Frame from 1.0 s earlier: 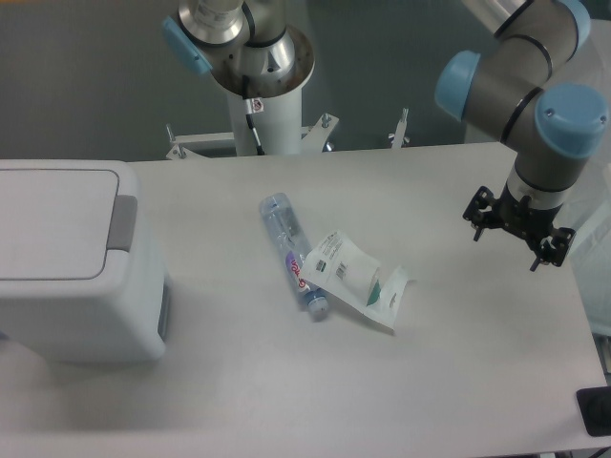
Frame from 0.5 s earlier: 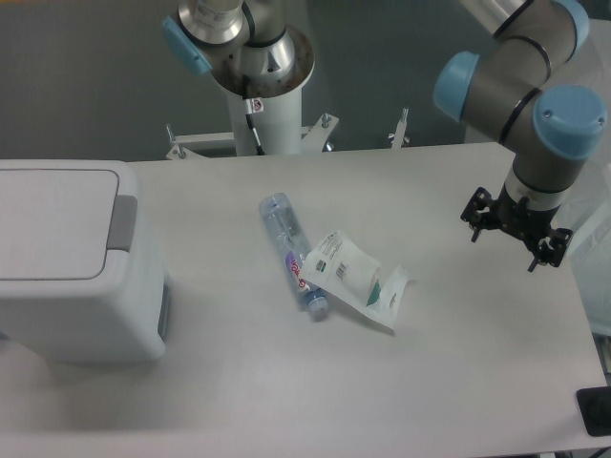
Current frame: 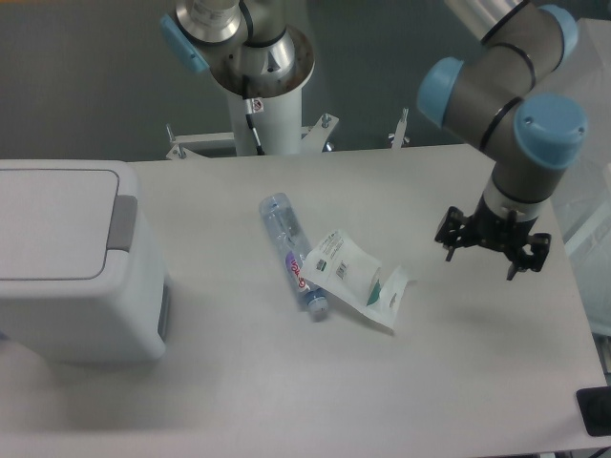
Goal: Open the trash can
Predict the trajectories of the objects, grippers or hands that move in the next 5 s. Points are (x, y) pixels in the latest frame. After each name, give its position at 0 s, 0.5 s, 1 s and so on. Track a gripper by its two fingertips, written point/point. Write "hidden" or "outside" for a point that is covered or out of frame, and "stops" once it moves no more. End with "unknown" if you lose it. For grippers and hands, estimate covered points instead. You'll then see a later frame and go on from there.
gripper: (506, 276)/(449, 260) (463, 286)/(402, 279) (330, 263)/(261, 247) (235, 247)/(163, 223) (215, 241)/(145, 218) (196, 242)/(126, 221) (183, 242)/(113, 220) (190, 248)/(122, 228) (191, 251)/(123, 231) (199, 248)/(130, 229) (278, 245)/(207, 232)

